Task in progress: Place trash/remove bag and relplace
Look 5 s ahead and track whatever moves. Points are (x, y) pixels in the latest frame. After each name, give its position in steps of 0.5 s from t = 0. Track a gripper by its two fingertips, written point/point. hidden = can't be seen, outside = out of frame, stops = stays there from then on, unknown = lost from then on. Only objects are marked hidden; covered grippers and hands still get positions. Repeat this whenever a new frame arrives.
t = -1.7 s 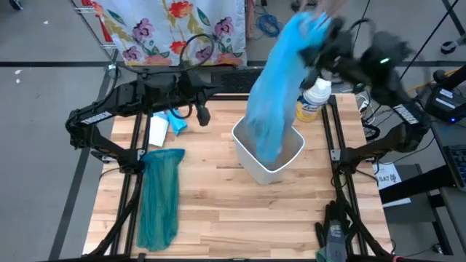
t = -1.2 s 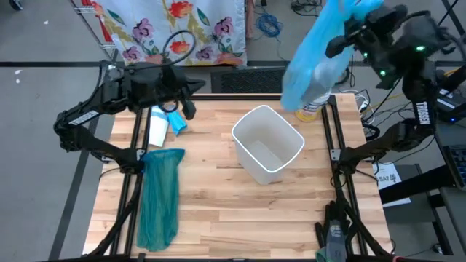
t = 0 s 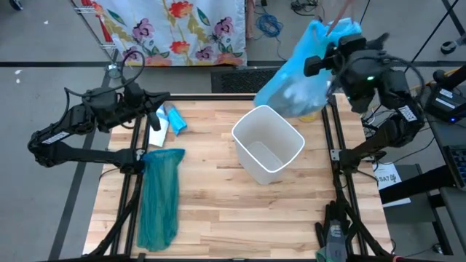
light blue trash bag: (307, 73) (314, 96) (310, 112) (304, 123) (299, 130) (298, 132) (300, 128) (303, 125) stops
robot's left gripper: (173, 94)/(173, 94) (173, 94)/(173, 94) (173, 94)/(173, 94) (173, 94)/(173, 94) (177, 98)/(177, 98) (189, 104)/(189, 104) (196, 107)/(196, 107) (196, 109)/(196, 109) (189, 116)/(189, 116) (187, 134)/(187, 134) (180, 143)/(189, 146)
robot's right gripper: (328, 37)/(328, 37) (318, 62)/(318, 62) (320, 91)/(320, 91) (303, 113)/(303, 113) (304, 126)/(304, 126) (302, 130)/(307, 128) (306, 117)/(317, 112) (316, 112)/(326, 107) (333, 117)/(344, 112) (344, 119)/(355, 115) (344, 119)/(355, 115)

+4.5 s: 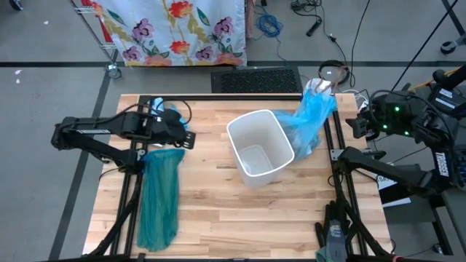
teal trash bag: (159, 198) (159, 198) (160, 200) (160, 201) (164, 200) (181, 186) (196, 162) (204, 97) (233, 69) (266, 86) (277, 107)
robot's left gripper: (187, 134)/(187, 134) (180, 143)/(189, 146) (168, 157)/(178, 160) (156, 171)/(166, 171) (168, 183)/(177, 182) (194, 178)/(194, 178) (202, 150)/(202, 150) (201, 93)/(201, 93) (223, 47)/(223, 47) (268, 68)/(268, 68) (278, 88)/(278, 88)
robot's right gripper: (344, 119)/(355, 115) (344, 119)/(355, 115) (344, 120)/(355, 115) (344, 120)/(355, 114) (344, 120)/(355, 115) (342, 121)/(353, 117) (340, 124)/(349, 120) (329, 130)/(338, 126) (315, 125)/(323, 122) stops

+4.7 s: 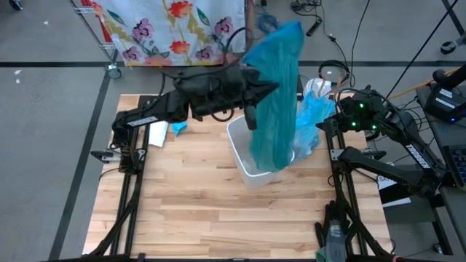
teal trash bag: (276, 98) (279, 114) (281, 130) (272, 138) (256, 134) (256, 134) (257, 134) (256, 133) (256, 131) (254, 133) (253, 138)
robot's left gripper: (278, 82)/(278, 82) (273, 99)/(273, 99) (282, 129)/(282, 129) (272, 151)/(272, 151) (253, 143)/(253, 143) (254, 139)/(255, 141) (251, 139)/(251, 141) (250, 137)/(251, 138) (251, 140)/(252, 145) (230, 121)/(231, 127) (224, 129)/(225, 132)
robot's right gripper: (315, 124)/(322, 121) (313, 124)/(320, 121) (320, 113)/(326, 109) (327, 115)/(332, 111) (323, 116)/(326, 113) (296, 117)/(298, 112) (279, 132)/(279, 125) (259, 132)/(261, 125) (259, 129)/(260, 129) (263, 146)/(263, 146) (261, 154)/(261, 154)

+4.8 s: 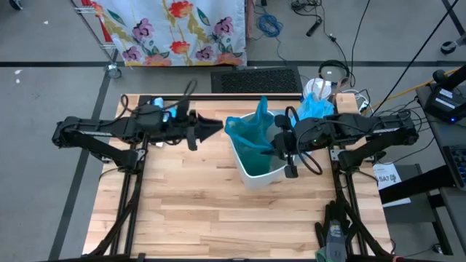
robot's left gripper: (222, 121)/(223, 125) (224, 130)/(225, 130) (216, 128)/(218, 127) (227, 128)/(231, 128) (230, 135)/(234, 136) (229, 133)/(233, 135) (228, 126)/(232, 128) (229, 128)/(232, 130) (237, 121)/(240, 123) (232, 124)/(234, 128) (233, 129)/(233, 129)
robot's right gripper: (262, 153)/(262, 153) (260, 156)/(260, 156) (262, 159)/(262, 159) (261, 159)/(261, 159) (257, 162)/(257, 162) (256, 161)/(256, 161) (256, 163)/(256, 163) (255, 161)/(255, 161) (254, 161)/(254, 161) (251, 157)/(251, 157) (252, 158)/(252, 158)

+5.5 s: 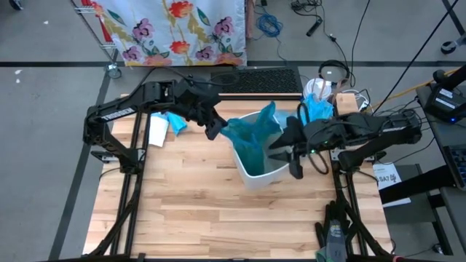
teal trash bag: (251, 137) (251, 139) (252, 138) (252, 137) (251, 140) (256, 143) (260, 146) stops
robot's left gripper: (227, 124)/(227, 125) (227, 129)/(227, 129) (232, 127)/(232, 127) (226, 115)/(226, 115) (217, 133)/(217, 133) (224, 143)/(224, 143) (230, 142)/(230, 142) (233, 142)/(234, 142) (230, 138)/(237, 144) (236, 126)/(242, 136) (251, 136)/(252, 136)
robot's right gripper: (268, 157)/(268, 150) (265, 134)/(265, 133) (257, 133)/(257, 133) (274, 154)/(274, 154) (275, 126)/(275, 126) (253, 104)/(253, 104) (271, 109)/(271, 109) (282, 130)/(282, 130) (286, 128)/(286, 128) (286, 128)/(286, 128) (282, 130)/(282, 130)

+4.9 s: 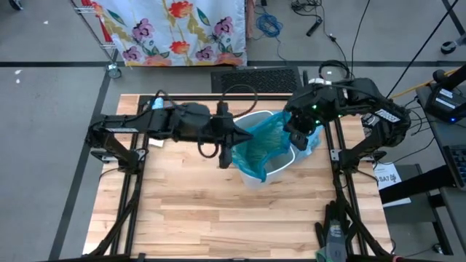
teal trash bag: (261, 145) (255, 146) (250, 147) (247, 141) (246, 135) (249, 133) (255, 141) (262, 147) stops
white plastic bin: (260, 148) (260, 148) (260, 148) (260, 148) (260, 148) (260, 148) (263, 151) (267, 155) stops
robot's left gripper: (253, 135)/(253, 138) (245, 139)/(245, 139) (239, 131)/(239, 131) (233, 118)/(233, 118) (233, 118)/(233, 118) (224, 129)/(224, 129) (229, 142)/(229, 142) (235, 155)/(235, 155) (238, 152)/(239, 153) (235, 137)/(236, 138) (236, 132)/(237, 133)
robot's right gripper: (284, 129)/(284, 129) (270, 130)/(270, 130) (230, 125)/(230, 125) (253, 122)/(253, 122) (267, 119)/(268, 119) (273, 102)/(273, 102) (275, 116)/(275, 116) (284, 117)/(284, 117) (294, 113)/(294, 113) (305, 116)/(305, 116) (320, 128)/(320, 128)

